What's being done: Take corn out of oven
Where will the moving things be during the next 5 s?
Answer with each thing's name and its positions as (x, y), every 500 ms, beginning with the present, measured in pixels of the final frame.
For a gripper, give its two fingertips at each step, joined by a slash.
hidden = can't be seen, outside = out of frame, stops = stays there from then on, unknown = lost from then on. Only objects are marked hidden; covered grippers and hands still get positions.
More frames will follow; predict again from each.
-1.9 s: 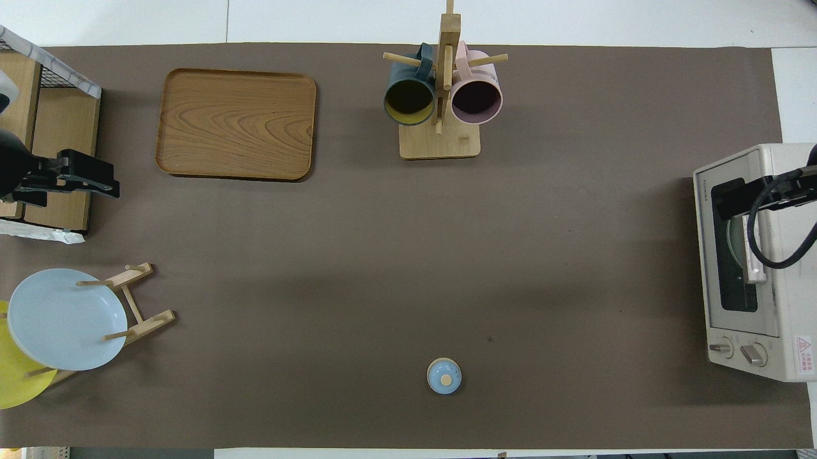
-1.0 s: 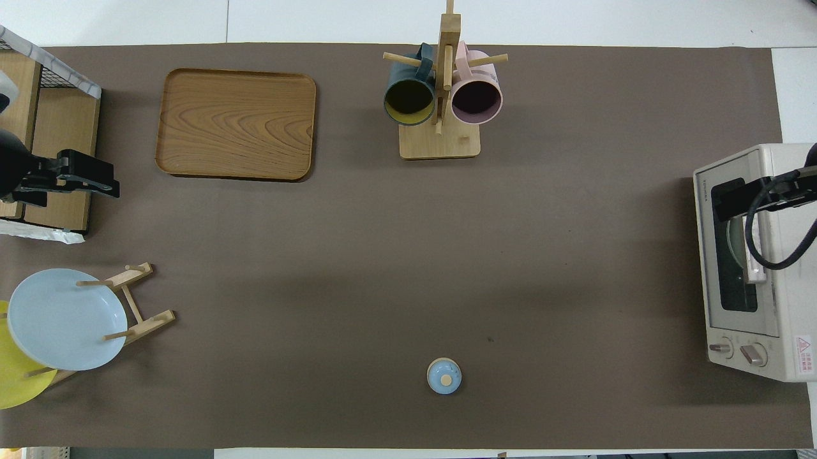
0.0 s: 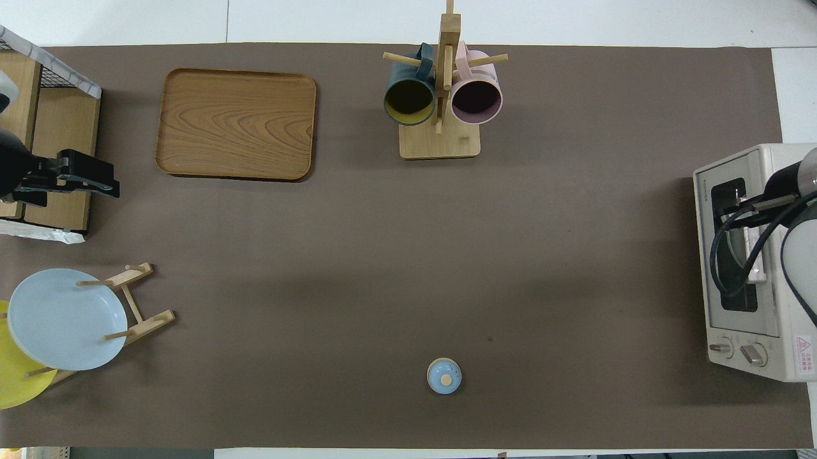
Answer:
toaster oven door: (737, 245) (737, 245) (737, 245) (735, 245) (703, 244) (677, 247) (665, 249) stops
robot's right gripper: (724, 223)/(723, 223) (755, 228)/(754, 228) (765, 233)/(764, 234) (758, 233)/(757, 233) (695, 232)/(694, 232) (640, 232)/(640, 232) (617, 235)/(616, 235) (614, 231)/(611, 231) (633, 222)/(613, 223) (675, 230)/(653, 230) (683, 233)/(662, 234)

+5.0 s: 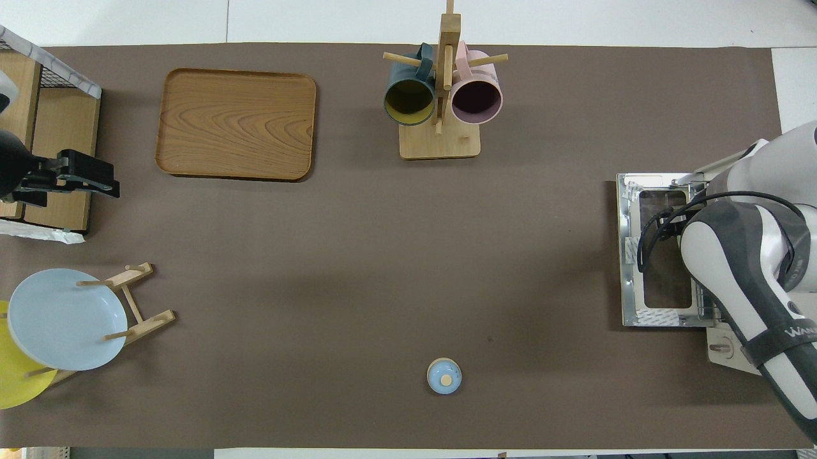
pale green plate: hidden (724, 223) (667, 213) (576, 234) (485, 265) (454, 266) hidden (451, 261) stops
yellow corn cob: hidden (724, 222) hidden (559, 244) (493, 264) (465, 266) hidden (453, 263) stops
robot's left gripper: (111, 188)/(42, 197) (111, 188)/(42, 197) (111, 188)/(42, 197) (111, 188)/(42, 197) (111, 188)/(42, 197) (111, 188)/(42, 197) (111, 188)/(42, 197) (126, 200)/(58, 208) (301, 239)/(240, 243) (426, 254)/(375, 257) (471, 239)/(424, 241)
robot's right gripper: (683, 233)/(662, 234) (681, 237)/(674, 238) (635, 229)/(634, 229) (527, 249)/(526, 249) (424, 271)/(423, 271) (413, 259)/(412, 258) (421, 231)/(404, 227) (525, 210)/(522, 209) (596, 232)/(596, 232) (599, 241)/(599, 241) (611, 241)/(610, 241)

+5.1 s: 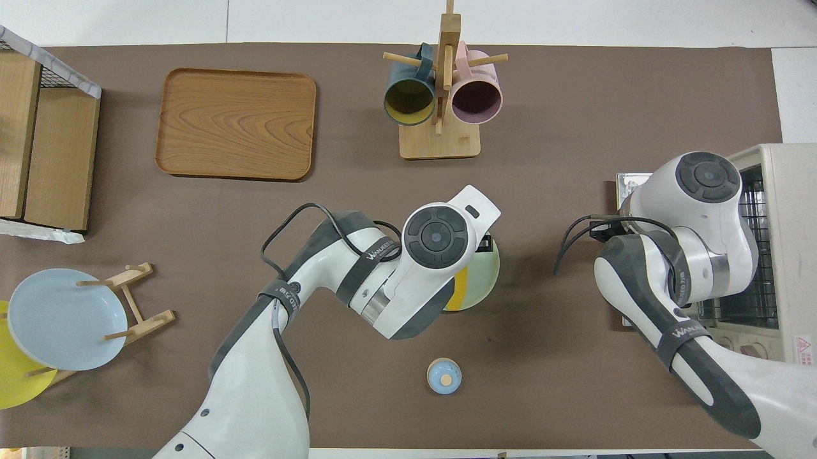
toaster oven door: (661, 250) (664, 249) (682, 247) (716, 244) (735, 245) stops
yellow corn cob: (453, 263) (453, 263) (451, 259) (447, 251) (346, 199) (235, 149) (238, 125) (242, 110) stops
robot's left gripper: (474, 242)/(427, 244) (475, 250)/(429, 251) (472, 258)/(434, 259) (460, 244)/(434, 246) (364, 192)/(334, 197) (255, 146)/(226, 151) (250, 113)/(225, 117) (256, 106)/(231, 109) (256, 100)/(216, 104) (223, 92)/(175, 97) (155, 107)/(95, 113)
robot's right gripper: (613, 241)/(613, 241) (615, 242)/(615, 242) (651, 237)/(651, 237) (722, 233)/(721, 233) (751, 241)/(750, 241) (768, 233)/(755, 235) (755, 219)/(737, 222) (760, 208)/(716, 217) (768, 195)/(701, 210) (773, 208)/(706, 222) (779, 205)/(711, 217)

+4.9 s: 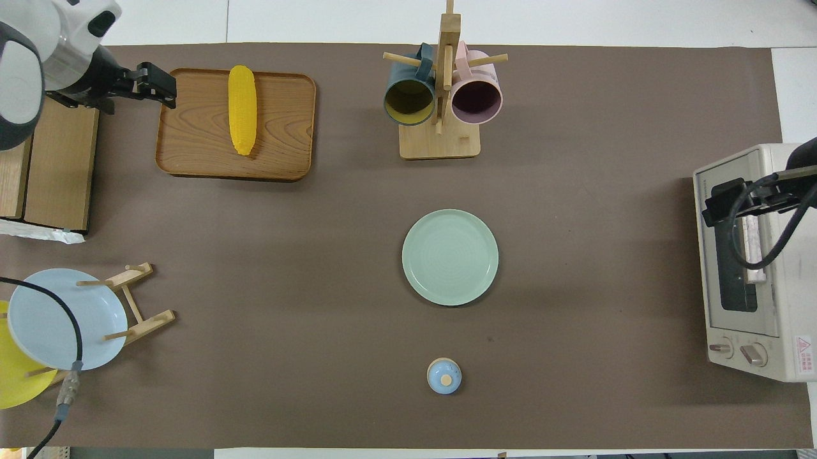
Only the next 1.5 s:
robot's left gripper: (168, 100)/(110, 106) (121, 149)/(53, 157) (117, 211)/(48, 219) (124, 201)/(56, 207)

